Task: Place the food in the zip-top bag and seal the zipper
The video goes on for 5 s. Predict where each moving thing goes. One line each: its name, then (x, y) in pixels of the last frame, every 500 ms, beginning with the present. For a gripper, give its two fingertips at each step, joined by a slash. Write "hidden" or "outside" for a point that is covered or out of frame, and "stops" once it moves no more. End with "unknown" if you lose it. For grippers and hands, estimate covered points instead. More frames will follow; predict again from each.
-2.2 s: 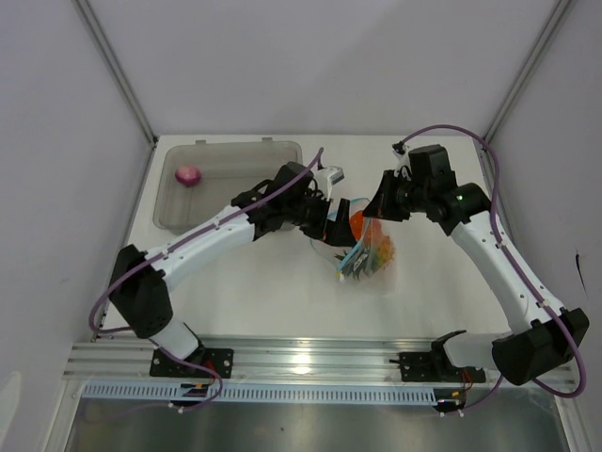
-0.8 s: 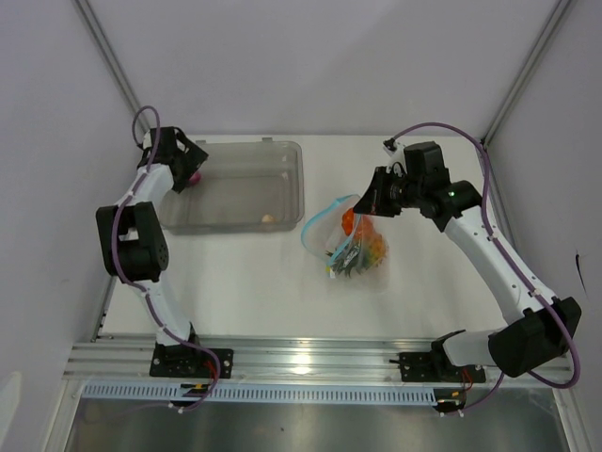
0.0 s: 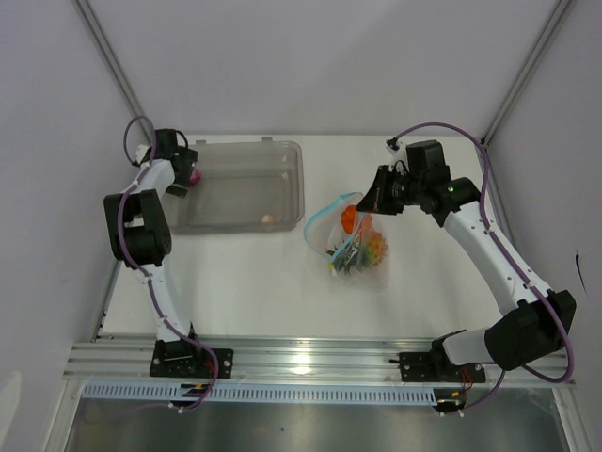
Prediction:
red onion: (188, 175) (188, 175) (190, 176) (207, 184) (263, 182) (321, 200) (345, 223) (352, 235) (358, 245) (356, 240) (348, 236)
robot's left gripper: (185, 189)/(194, 163) (183, 187)/(190, 164) (187, 186)/(191, 170) (195, 190)/(199, 174) (267, 189)/(275, 176) (321, 206)/(329, 209) (333, 229)/(343, 233) (334, 229)/(353, 239) (290, 193)/(317, 197) (254, 168)/(283, 163) (249, 173)/(278, 170)

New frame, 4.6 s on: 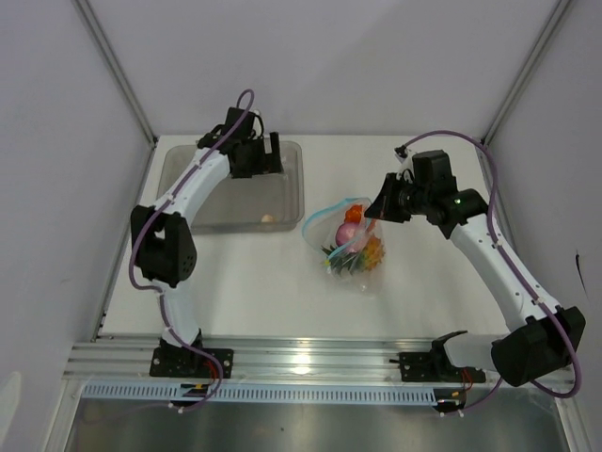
red onion: (350, 237) (347, 235) (349, 235) (350, 235) (351, 236) (349, 236) (350, 236) (354, 238) (357, 240) (358, 243) (363, 246)
small beige garlic bulb: (268, 219) (268, 219) (268, 219) (267, 221) (266, 217) (278, 187) (311, 202) (328, 237) (336, 243) (337, 248) (342, 253)
toy pineapple: (358, 254) (357, 253) (358, 253) (359, 254) (359, 254) (359, 254) (359, 255) (362, 257) (364, 259) (366, 261) (366, 264)
robot's left gripper: (252, 175)/(281, 171) (246, 193)/(275, 191) (247, 218)/(275, 213) (254, 224)/(279, 219) (261, 224)/(272, 222) (265, 193)/(275, 191) (321, 200)/(329, 202) (320, 219)/(342, 227) (308, 195)/(335, 208) (324, 200)/(344, 219) (338, 225)/(344, 230)

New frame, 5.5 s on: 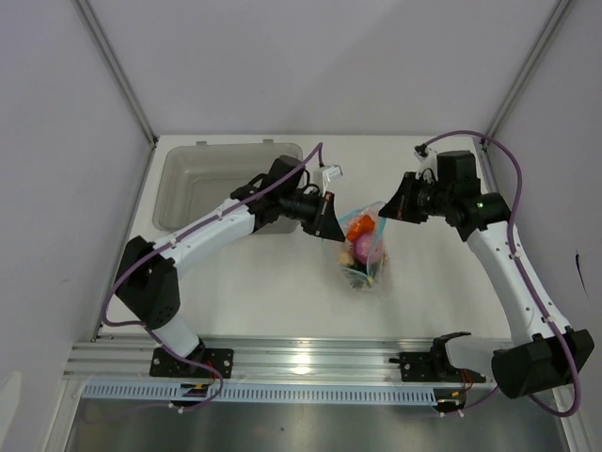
clear zip-top bag with blue zipper: (362, 246) (347, 255) (374, 225) (375, 222) (377, 225) (378, 229) (388, 220) (376, 231) (371, 236) (340, 274) (343, 263)
red onion: (368, 249) (360, 249) (384, 226) (386, 222) (385, 220) (383, 220) (388, 206) (379, 219) (371, 215) (334, 257) (338, 246)
small beige garlic bulb: (346, 258) hidden (360, 227) (361, 226) hidden hidden hidden hidden hidden (324, 279) hidden
toy pineapple: (367, 268) (338, 272) (362, 244) (360, 237) (370, 242) (380, 249) (396, 242) (379, 253) (376, 255) (346, 295) (352, 283)
orange toy pumpkin: (360, 229) (339, 236) (372, 209) (373, 204) (372, 208) (371, 214) (377, 210) (366, 222) (358, 221) (319, 262) (326, 250)
robot's left gripper: (345, 239)/(345, 239) (352, 226)/(352, 226) (370, 196)/(370, 196) (374, 190)/(374, 190) (374, 191)/(374, 191) (363, 190)/(363, 190) (356, 197)/(356, 197) (331, 183)/(351, 185) (344, 168)/(343, 204) (360, 186)/(340, 216) (356, 213)/(337, 232)
robot's right gripper: (381, 212)/(381, 212) (375, 202)/(396, 207) (386, 244)/(401, 247) (388, 239)/(400, 241) (390, 231)/(390, 231) (388, 215)/(388, 215) (395, 205)/(395, 205) (387, 216)/(387, 216) (377, 225)/(377, 225) (356, 250)/(356, 250) (354, 247)/(354, 247)

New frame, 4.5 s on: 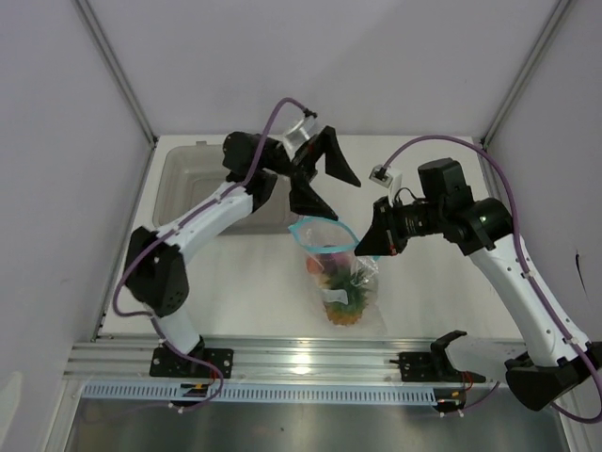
clear zip-top bag with blue zipper: (340, 275) (343, 263) (342, 265) (340, 267) (349, 269) (343, 256) (347, 250) (348, 250) (352, 246) (352, 252) (355, 258)
red onion: (333, 258) (339, 246) (337, 248) (333, 250) (340, 254) (331, 234) (330, 234) (331, 236) (334, 232) (334, 239) (333, 249)
toy pineapple: (345, 297) (352, 283) (347, 284) (342, 287) (357, 290) (349, 262) (358, 263) (359, 265) (363, 259) (366, 266) (370, 269)
orange toy pumpkin: (318, 264) (326, 250) (325, 252) (321, 253) (331, 260) (321, 239) (321, 244) (322, 246) (326, 240) (327, 249) (329, 258)
robot's left gripper: (361, 186)/(340, 216) (356, 213)/(337, 232) (350, 179)/(342, 219) (352, 204)/(341, 241) (355, 233)/(342, 256) (349, 236)/(349, 236) (358, 223)/(358, 223) (360, 225)/(360, 225) (361, 224)/(361, 224) (359, 220)/(358, 230) (371, 218)/(366, 233)
robot's right gripper: (356, 250)/(356, 250) (354, 247)/(354, 247) (355, 244)/(355, 244) (350, 246)/(350, 246) (351, 244)/(351, 244) (355, 244)/(355, 243) (371, 233)/(384, 227) (368, 229)/(371, 227) (369, 229)/(370, 228) (372, 231)/(372, 231) (360, 242)/(360, 242)

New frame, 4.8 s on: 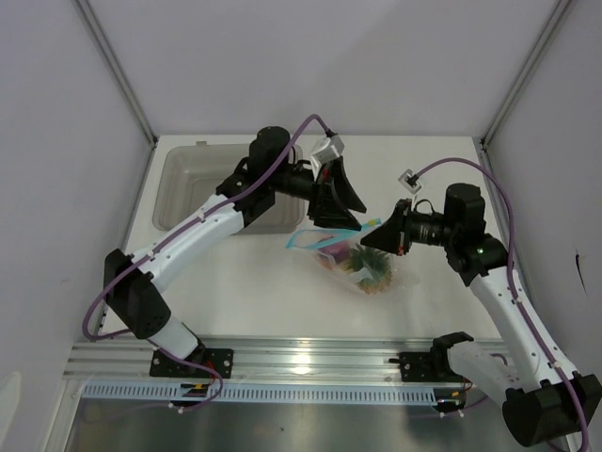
clear zip-top bag with blue zipper: (355, 257) (355, 259) (356, 260) (356, 262) (364, 265) (382, 265) (356, 263) (355, 261) (371, 256) (377, 252) (368, 247)
red onion: (334, 249) (332, 250) (331, 253) (331, 255) (337, 257) (355, 261) (332, 257) (328, 255) (346, 251) (350, 250) (343, 249)
toy pineapple: (371, 268) (369, 271) (368, 274) (368, 276) (377, 278) (401, 276) (372, 276) (368, 275) (390, 270) (395, 266) (384, 256)
orange toy pumpkin: (329, 257) (328, 259) (327, 261) (327, 263) (334, 265) (354, 267) (330, 265) (327, 262) (346, 257) (351, 259) (343, 258)
robot's left gripper: (367, 212)/(362, 227) (370, 223)/(369, 235) (373, 212)/(375, 229) (374, 218)/(375, 227) (375, 227)/(375, 227) (365, 223)/(365, 223) (366, 226)/(366, 226) (366, 228)/(366, 228) (368, 223)/(368, 223) (367, 225)/(367, 225) (359, 223)/(359, 223)
robot's right gripper: (361, 240)/(361, 240) (360, 241)/(360, 241) (361, 241)/(361, 241) (361, 242)/(361, 242) (361, 242)/(361, 242) (373, 229)/(373, 229) (359, 241)/(361, 239) (352, 244)/(352, 244) (364, 230)/(364, 230) (380, 218)/(380, 218) (409, 201)/(409, 201)

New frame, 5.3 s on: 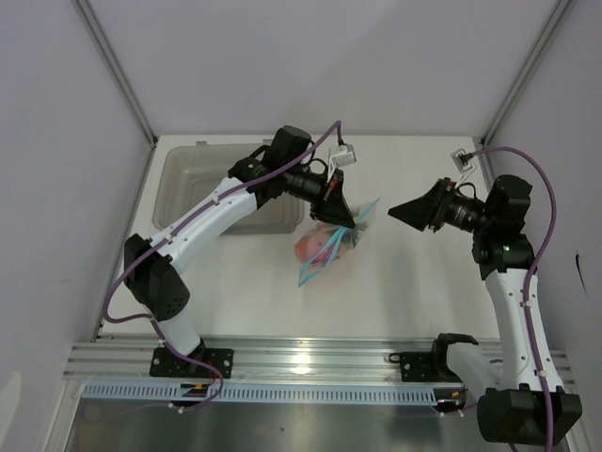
clear zip-top bag with blue zipper: (332, 240) (348, 252) (348, 254) (351, 260) (356, 248) (362, 245) (359, 248) (360, 252) (364, 251) (386, 235) (417, 220)
red onion: (318, 248) (329, 250) (327, 247) (329, 247) (338, 237) (350, 238) (346, 242) (342, 243) (346, 243) (375, 218) (416, 198)
small beige garlic bulb: hidden (348, 269) hidden (341, 264) (350, 254) (364, 254) (360, 256) (357, 257) (359, 259) hidden hidden
toy pineapple: (346, 235) (368, 261) (365, 260) (365, 272) (371, 257) (380, 251) (374, 255) (369, 261) (374, 260) (393, 251) (417, 232)
orange toy pumpkin: (307, 250) (326, 263) (325, 253) (325, 262) (332, 248) (339, 250) (333, 256) (330, 257) (335, 257) (363, 234) (398, 211)
robot's left gripper: (355, 225)/(355, 225) (353, 229)/(353, 229) (354, 231)/(354, 231) (353, 233)/(353, 233) (354, 229)/(354, 229) (344, 226)/(344, 226) (330, 236)/(330, 236) (309, 232)/(309, 232) (308, 235)/(312, 239) (306, 189)/(328, 214) (301, 234)/(312, 263)
robot's right gripper: (390, 209)/(396, 207) (375, 207)/(387, 193) (356, 235)/(360, 228) (354, 240)/(354, 240) (374, 224)/(374, 224) (398, 218)/(398, 218) (398, 220)/(398, 220) (400, 223)/(400, 223) (404, 224)/(404, 224) (431, 206)/(431, 206) (462, 201)/(464, 203)

